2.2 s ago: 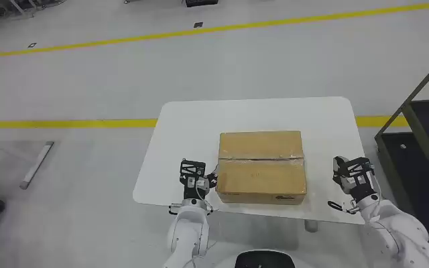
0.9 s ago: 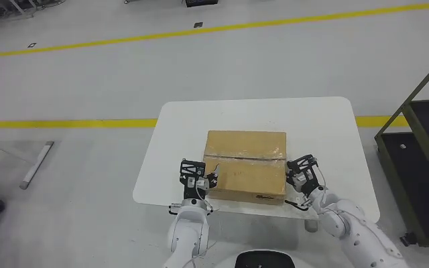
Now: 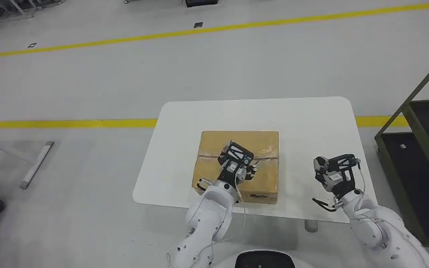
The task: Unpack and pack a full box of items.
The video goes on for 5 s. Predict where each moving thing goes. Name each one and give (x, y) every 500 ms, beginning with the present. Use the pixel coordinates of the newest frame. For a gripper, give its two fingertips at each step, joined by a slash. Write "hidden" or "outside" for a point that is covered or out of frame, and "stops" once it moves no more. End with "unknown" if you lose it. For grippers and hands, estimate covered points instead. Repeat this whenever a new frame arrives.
clear packing tape strip: (237, 158) (237, 158) (237, 158) (237, 158) (237, 158) (236, 158) (231, 158) (214, 156) (187, 152) (172, 152) (170, 155)
robot's left gripper: (226, 140)/(263, 163) (239, 142)/(273, 169) (248, 153)/(278, 184) (247, 150)/(274, 180) (251, 148)/(271, 172) (252, 148)/(264, 161) (255, 151)/(255, 151) (219, 137)/(219, 137) (158, 136)/(158, 136) (134, 142)/(135, 142) (103, 152)/(143, 150)
robot's right gripper: (312, 159)/(313, 159) (318, 160)/(319, 160) (313, 164)/(313, 164) (316, 163)/(316, 163) (313, 163)/(314, 163) (312, 163)/(312, 163) (309, 161)/(310, 161) (299, 149)/(300, 149) (272, 158)/(272, 158) stops

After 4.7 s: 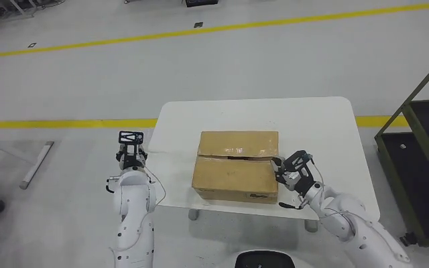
clear packing tape strip: (169, 153) (171, 155) (174, 158) (178, 161) (182, 163) stops
robot's left gripper: (122, 144)/(142, 145) (100, 153)/(141, 146) (105, 143)/(146, 136) (93, 137)/(138, 132) (96, 130)/(143, 128) (191, 128)/(228, 149) (233, 141)/(258, 172) (226, 134)/(246, 164) (231, 134)/(245, 154) (247, 142)/(248, 143) (237, 97)/(252, 127)
robot's right gripper: (269, 160)/(269, 160) (270, 159)/(270, 159) (264, 160)/(264, 160) (262, 159)/(263, 158) (266, 150)/(266, 150) (301, 144)/(301, 144) (309, 150)/(309, 150) (310, 150)/(311, 150) (309, 151)/(309, 151) (310, 151)/(311, 151) (314, 151)/(314, 151)

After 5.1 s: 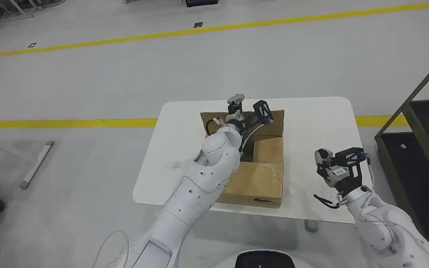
brown cardboard box: (242, 161) (242, 158) (242, 158) (242, 158) (242, 158) (242, 158) (242, 160) (243, 160) (242, 153) stops
robot's left gripper: (236, 94)/(251, 126) (239, 98)/(251, 130) (230, 95)/(254, 122) (198, 120)/(232, 142) (188, 133)/(226, 152) (188, 133)/(226, 152) (188, 133)/(226, 152) (188, 133)/(226, 152) (188, 133)/(226, 152) (194, 132)/(232, 153) (206, 137)/(239, 164)
robot's right gripper: (314, 151)/(314, 151) (314, 151)/(315, 151) (319, 145)/(319, 145) (296, 158)/(296, 157) (288, 163)/(291, 161) (273, 168)/(283, 160) (271, 180)/(278, 169) (268, 193)/(272, 185) (277, 166)/(278, 165) (280, 171)/(280, 170) (281, 177)/(295, 157)

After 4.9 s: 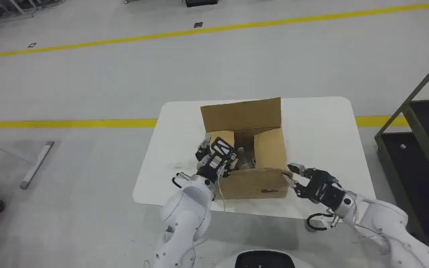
brown cardboard box: (245, 151) (245, 155) (246, 158) (246, 160) (246, 159) (246, 159) (245, 160) (243, 161) (239, 163) (245, 162) (243, 162)
robot's left gripper: (204, 136)/(238, 162) (211, 141)/(244, 171) (209, 145)/(243, 175) (204, 144)/(237, 172) (207, 145)/(240, 172) (207, 145)/(240, 172) (218, 146)/(247, 172) (213, 150)/(236, 173) (219, 154)/(220, 155) (205, 143)/(218, 149) (158, 134)/(194, 146)
robot's right gripper: (280, 176)/(287, 164) (304, 160)/(328, 135) (267, 174)/(273, 165) (265, 194)/(265, 194) (306, 153)/(307, 153) (291, 171)/(291, 170) (294, 170)/(294, 170) (298, 161)/(298, 161) (293, 159)/(293, 159) (279, 160)/(279, 159) (273, 163)/(273, 163)

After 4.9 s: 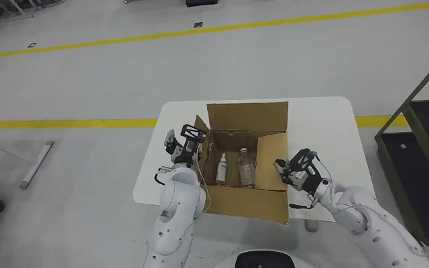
robot's left gripper: (167, 133)/(202, 146) (146, 142)/(181, 153) (148, 137)/(184, 147) (193, 126)/(234, 145) (238, 150)/(275, 170) (236, 156)/(271, 168) (241, 166)/(271, 164) (249, 173)/(275, 167) (257, 167)/(279, 160) (265, 159)/(285, 152) (288, 152)/(315, 151)
robot's right gripper: (273, 163)/(273, 163) (272, 163)/(273, 163) (282, 150)/(282, 150) (321, 148)/(321, 148) (321, 162)/(322, 162) (308, 165)/(308, 165) (296, 169)/(296, 169) (290, 173)/(290, 173) (287, 172)/(289, 170) (287, 170)/(296, 166) (323, 154)/(334, 151)

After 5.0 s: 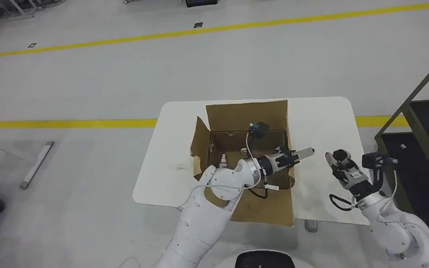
brown cardboard box: (245, 162) (248, 162) (249, 161) (249, 161) (252, 161) (257, 161) stops
small white spray bottle: (223, 170) (223, 170) (223, 170) (223, 170) (223, 170) (227, 169) (233, 169) (236, 169) (236, 169) (235, 170) (232, 169)
robot's left gripper: (288, 152)/(315, 151) (305, 167)/(339, 175) (300, 169)/(335, 177) (292, 162)/(328, 171) (258, 155)/(294, 170) (253, 156)/(289, 167) (252, 156)/(289, 168) (244, 157)/(280, 167) (239, 161)/(271, 170) (237, 165)/(268, 171) (237, 164)/(262, 169)
robot's right gripper: (323, 154)/(334, 151) (340, 141)/(346, 146) (320, 143)/(327, 145) (318, 151)/(318, 151) (317, 153)/(317, 153) (328, 151)/(328, 151) (325, 150)/(331, 152) (326, 151)/(327, 151) stops

